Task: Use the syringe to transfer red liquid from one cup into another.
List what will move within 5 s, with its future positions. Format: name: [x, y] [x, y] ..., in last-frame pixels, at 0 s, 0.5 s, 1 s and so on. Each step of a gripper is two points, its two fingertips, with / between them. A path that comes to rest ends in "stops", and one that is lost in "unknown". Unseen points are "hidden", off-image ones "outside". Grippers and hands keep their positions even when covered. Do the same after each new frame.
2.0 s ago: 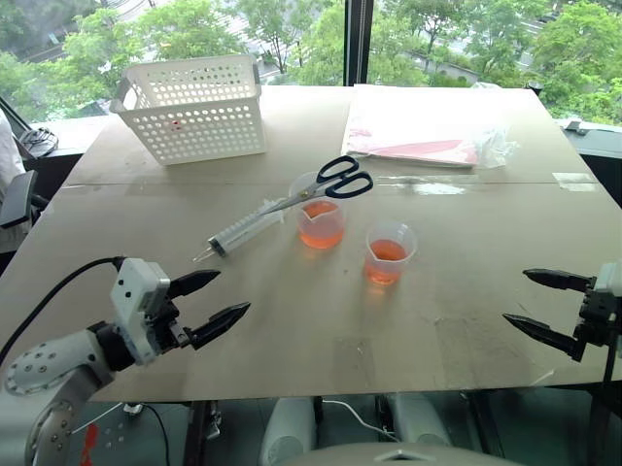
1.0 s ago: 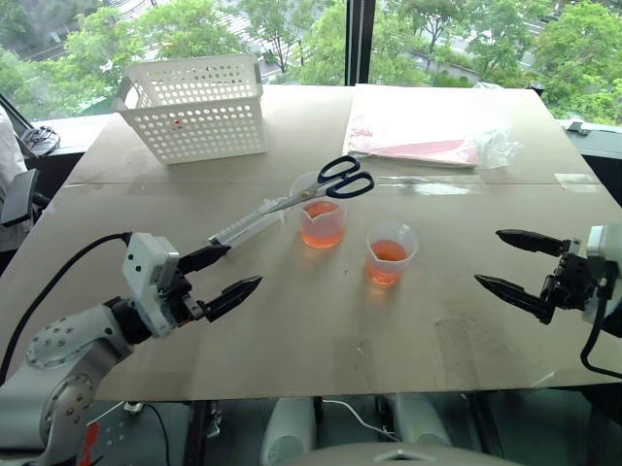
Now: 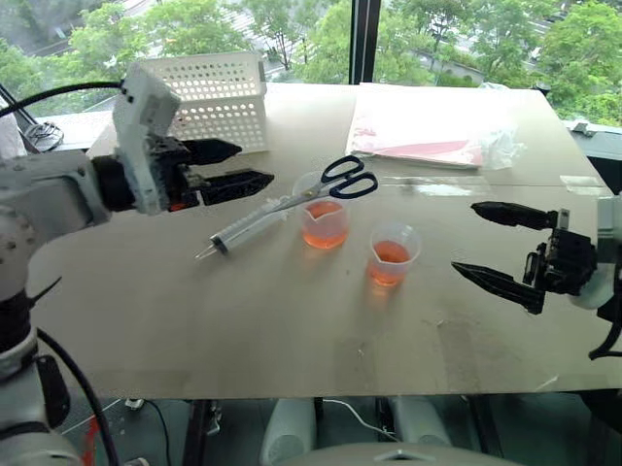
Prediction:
blue-handled scissors: [328, 185] [328, 185] [328, 185] [328, 185] [328, 185] [338, 180] [319, 102] [168, 187] [161, 223] stops
left gripper: [242, 149]/[274, 177] [269, 166]/[297, 191] [295, 174]/[321, 199] [305, 175]/[323, 197] [314, 176]/[327, 196] [319, 184]/[326, 195] [300, 123]/[307, 129] [163, 198]/[168, 203] [160, 213]/[165, 219] [223, 161]/[253, 171] [231, 198]/[264, 216]
right gripper: [471, 206]/[451, 263] [465, 212]/[441, 272] [475, 225]/[446, 282] [479, 227]/[447, 283] [481, 229]/[446, 284] [480, 235]/[444, 289] [481, 228]/[445, 283] [462, 214]/[437, 279] [453, 227]/[436, 299] [445, 207]/[428, 273] [436, 210]/[418, 268]

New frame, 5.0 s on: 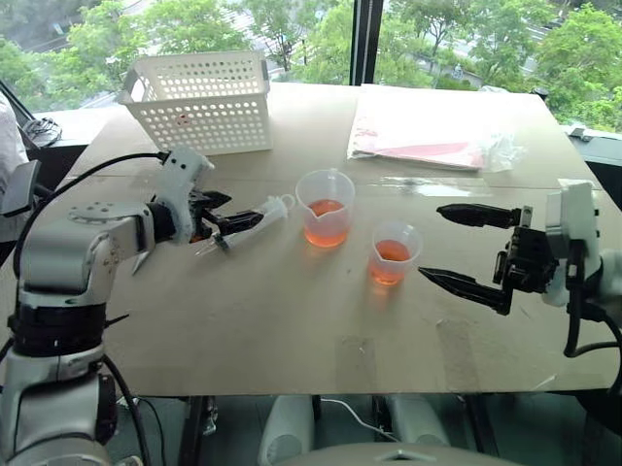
clear plastic syringe: [248, 225] [248, 225] [250, 218] [220, 78] [312, 127] [328, 149] [235, 115] [233, 231] [239, 221] [262, 155] [299, 104]
large clear measuring cup with red liquid: [321, 209] [321, 209] [321, 209] [321, 209] [321, 209] [321, 209] [299, 208] [321, 208] stops
left gripper: [231, 198]/[264, 216] [251, 200]/[275, 222] [252, 216]/[262, 227] [227, 76]/[241, 79] [313, 120]/[334, 133] [324, 144]/[344, 159] [240, 117]/[256, 120] [243, 227]/[251, 234] [247, 218]/[255, 225] [267, 154]/[280, 160] [299, 102]/[320, 111]
right gripper: [436, 210]/[418, 268] [443, 231]/[423, 295] [453, 239]/[430, 305] [440, 179]/[415, 236] [431, 100]/[395, 135] [405, 91]/[366, 121] [409, 154]/[395, 212] [417, 181]/[403, 243] [415, 196]/[401, 260] [416, 173]/[398, 234] [399, 129]/[373, 177]

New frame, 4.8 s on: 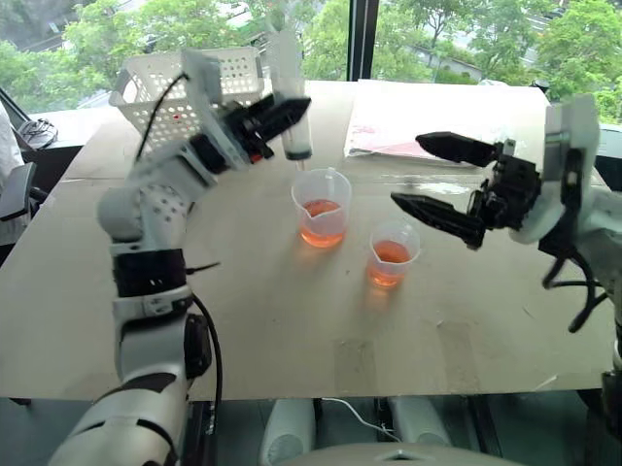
clear plastic syringe: [290, 93] [314, 121] [335, 144] [336, 146] [328, 149] [321, 163] [324, 179] [326, 179] [322, 178] [318, 172] [315, 166]
left gripper: [291, 92]/[311, 99] [312, 117]/[333, 129] [330, 135]/[353, 154] [333, 132]/[356, 155] [326, 137]/[344, 155] [321, 149]/[339, 166] [326, 161]/[343, 179] [327, 160]/[344, 179] [323, 162]/[340, 179] [317, 158]/[335, 175] [314, 155]/[333, 171]
right gripper: [415, 138]/[391, 194] [374, 117]/[346, 150] [342, 101]/[312, 117] [339, 102]/[312, 123] [337, 103]/[309, 134] [344, 103]/[316, 143] [344, 103]/[322, 136] [335, 114]/[321, 136] [327, 123]/[323, 133] [320, 117]/[316, 126] [316, 108]/[313, 116]

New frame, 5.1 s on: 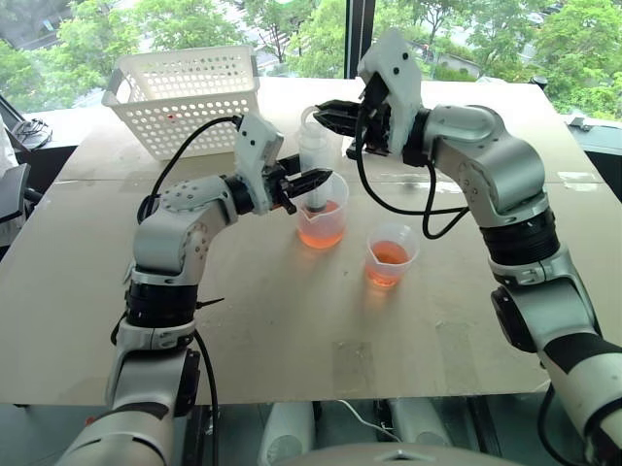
clear plastic syringe: [315, 165] [314, 165] [326, 171] [313, 159] [293, 117] [350, 110] [397, 185] [403, 189] [403, 187] [403, 185] [408, 190]
left gripper: [314, 154]/[332, 171] [314, 160]/[332, 176] [326, 165]/[345, 181] [313, 154]/[332, 164] [295, 109]/[313, 110] [352, 104]/[373, 110] [402, 180]/[417, 203] [406, 181]/[421, 205] [407, 180]/[421, 203] [407, 178]/[421, 201] [411, 182]/[425, 204]
right gripper: [316, 106]/[313, 115] [316, 103]/[313, 111] [340, 81]/[320, 115] [376, 100]/[353, 140] [420, 131]/[395, 168] [467, 144]/[437, 179] [475, 139]/[445, 179] [445, 118]/[414, 158] [433, 121]/[409, 152] [421, 124]/[404, 147] [420, 133]/[406, 152]

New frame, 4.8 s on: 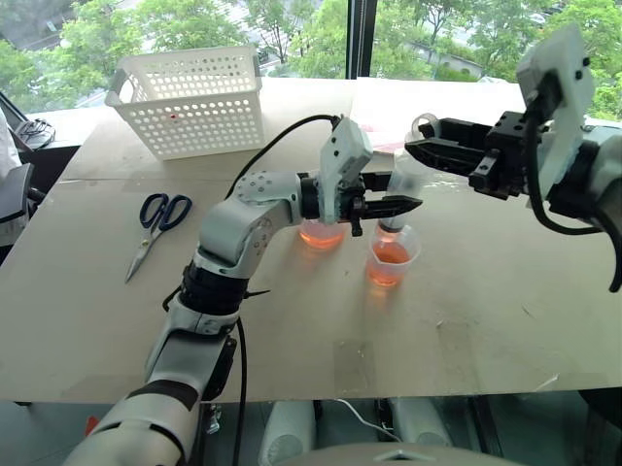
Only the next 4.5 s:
clear plastic syringe: [406, 185] [410, 196] [413, 207] [414, 211] [410, 190] [378, 114] [234, 68] [219, 153] [237, 213] [248, 249]
left gripper: [409, 179]/[423, 201] [415, 187]/[428, 210] [420, 195]/[434, 218] [421, 197]/[435, 221] [415, 176]/[431, 197] [377, 94]/[401, 109] [224, 23]/[241, 27] [218, 122]/[232, 128] [234, 172]/[247, 179] [215, 202]/[248, 206]
right gripper: [418, 126]/[404, 146] [422, 143]/[410, 162] [427, 159]/[415, 178] [428, 166]/[409, 194] [436, 155]/[407, 203] [479, 145]/[459, 191] [458, 198]/[442, 245] [456, 228]/[446, 286] [468, 238]/[458, 298] [480, 245]/[468, 300]

